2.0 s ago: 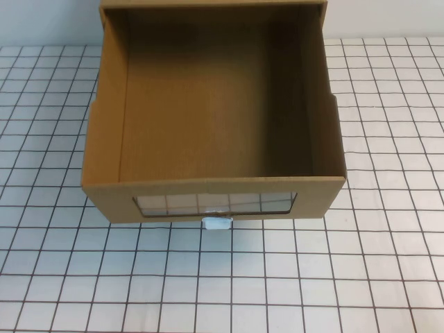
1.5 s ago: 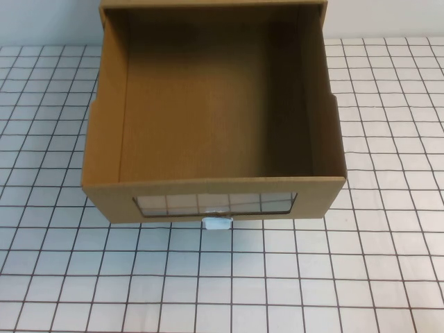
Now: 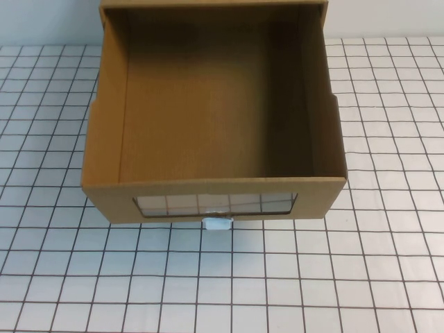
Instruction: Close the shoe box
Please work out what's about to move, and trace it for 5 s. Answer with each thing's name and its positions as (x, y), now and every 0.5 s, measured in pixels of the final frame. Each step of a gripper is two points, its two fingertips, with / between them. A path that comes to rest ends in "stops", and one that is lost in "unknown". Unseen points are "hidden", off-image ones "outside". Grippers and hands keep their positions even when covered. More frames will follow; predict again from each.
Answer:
brown cardboard shoe box drawer: (214, 113) (214, 113) (214, 113) (214, 113) (214, 113) (214, 113) (214, 113) (213, 108) (215, 72) (217, 61) (217, 57)
robot's right gripper: outside outside outside outside (324, 110)/(324, 110) outside (161, 310)/(161, 310) (134, 244)/(134, 244) (161, 139)/(161, 139) (158, 114)/(158, 114) (185, 77)/(185, 77)

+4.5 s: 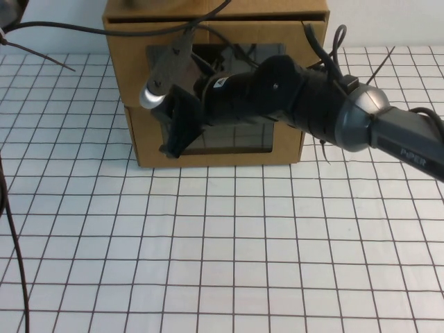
brown cardboard shoe box drawer: (217, 61) (217, 57) (216, 53) (216, 50) (215, 47) stops
robot's left gripper: outside outside outside outside outside (45, 62)/(45, 62) (1, 250)/(1, 250) (29, 285)/(29, 285) (17, 274)/(17, 274) (8, 308)/(8, 308) (6, 322)/(6, 322)
robot's right gripper: (158, 114)/(158, 114) (185, 77)/(185, 77) (192, 61)/(192, 61) outside outside outside outside stops

